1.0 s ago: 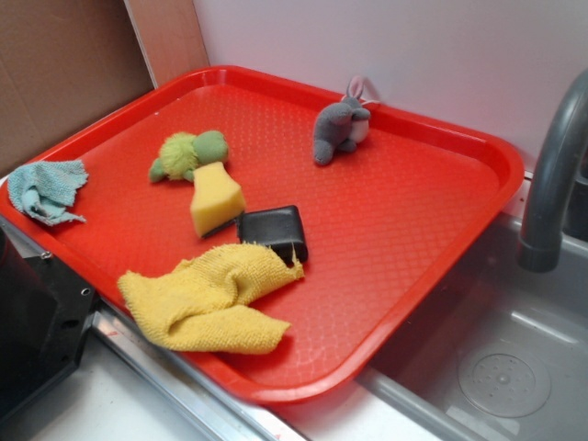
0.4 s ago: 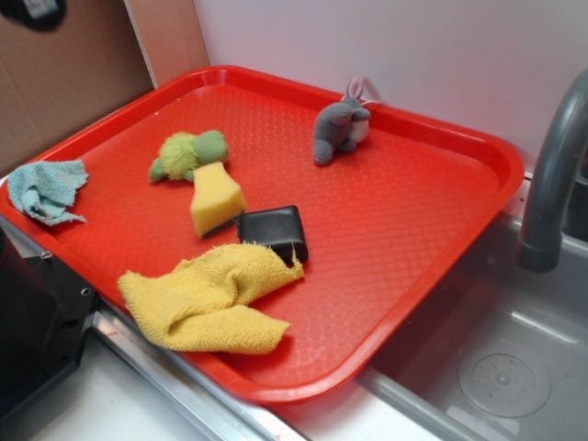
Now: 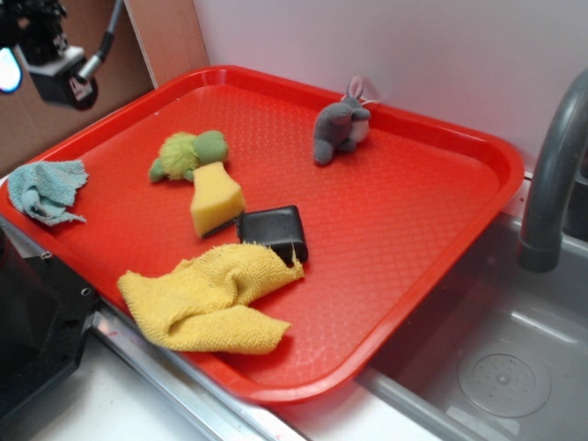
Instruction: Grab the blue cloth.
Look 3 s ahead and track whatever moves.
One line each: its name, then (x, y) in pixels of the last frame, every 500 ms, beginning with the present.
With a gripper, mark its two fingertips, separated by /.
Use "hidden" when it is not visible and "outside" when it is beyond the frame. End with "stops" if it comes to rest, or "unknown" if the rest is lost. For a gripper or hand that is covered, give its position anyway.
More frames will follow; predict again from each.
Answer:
blue cloth: (47, 190) (47, 190) (43, 190) (40, 191) (45, 191) (60, 168) (109, 53)
robot's right gripper: (7, 78)/(68, 90) (9, 147)/(75, 154) (3, 180)/(69, 189) outside/(50, 197) (15, 196)/(36, 199) (47, 173)/(64, 177) (170, 18)/(182, 22)

